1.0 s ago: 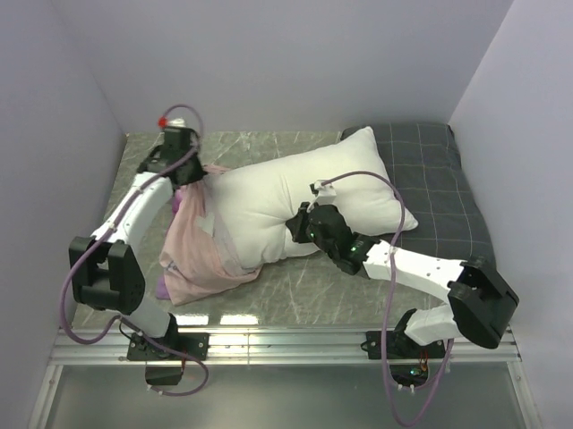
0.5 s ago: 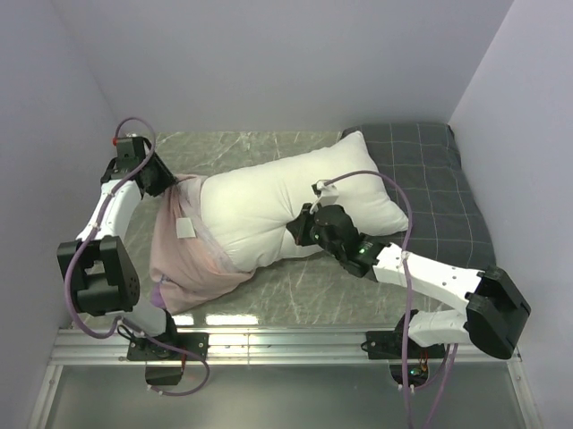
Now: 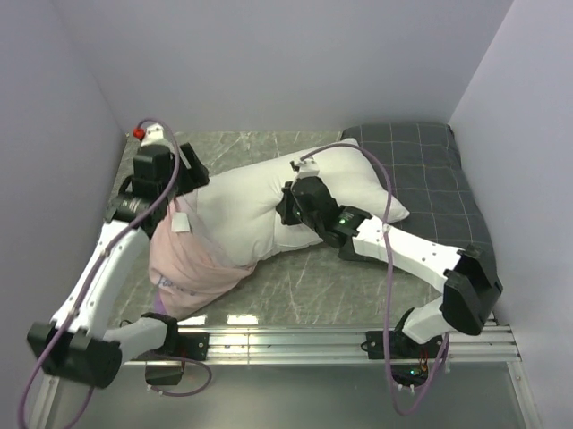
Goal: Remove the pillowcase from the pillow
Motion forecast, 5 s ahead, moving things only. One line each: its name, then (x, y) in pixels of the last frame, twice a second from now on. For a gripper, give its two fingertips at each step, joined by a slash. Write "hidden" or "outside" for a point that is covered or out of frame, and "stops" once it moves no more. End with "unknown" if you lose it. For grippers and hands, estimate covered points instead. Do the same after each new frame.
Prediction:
white pillow: (288, 205) (283, 194) (283, 194) (284, 190) (292, 177) (295, 172) (287, 160) (286, 155) (272, 162) (245, 185) (244, 185)
pink pillowcase: (190, 259) (191, 243) (188, 243) (190, 240) (200, 224) (190, 215) (198, 210) (202, 210) (200, 216) (192, 229) (192, 229)
robot's left gripper: (182, 178)/(205, 170) (186, 228)/(212, 218) (201, 228)/(201, 228) (201, 227)/(201, 227) (180, 209)/(180, 209) (151, 208)/(151, 208) (158, 204)/(158, 204) (160, 195)/(162, 194) (137, 174)/(155, 161) (151, 187)/(171, 176) (156, 192)/(180, 182)
robot's right gripper: (278, 208)/(278, 208) (270, 185)/(270, 185) (258, 196)/(276, 190) (240, 233)/(252, 225) (266, 184)/(266, 184) (279, 170)/(279, 170) (311, 146)/(311, 146) (310, 127)/(310, 127) (224, 148)/(224, 148) (193, 195)/(201, 194) (241, 183)/(265, 175)

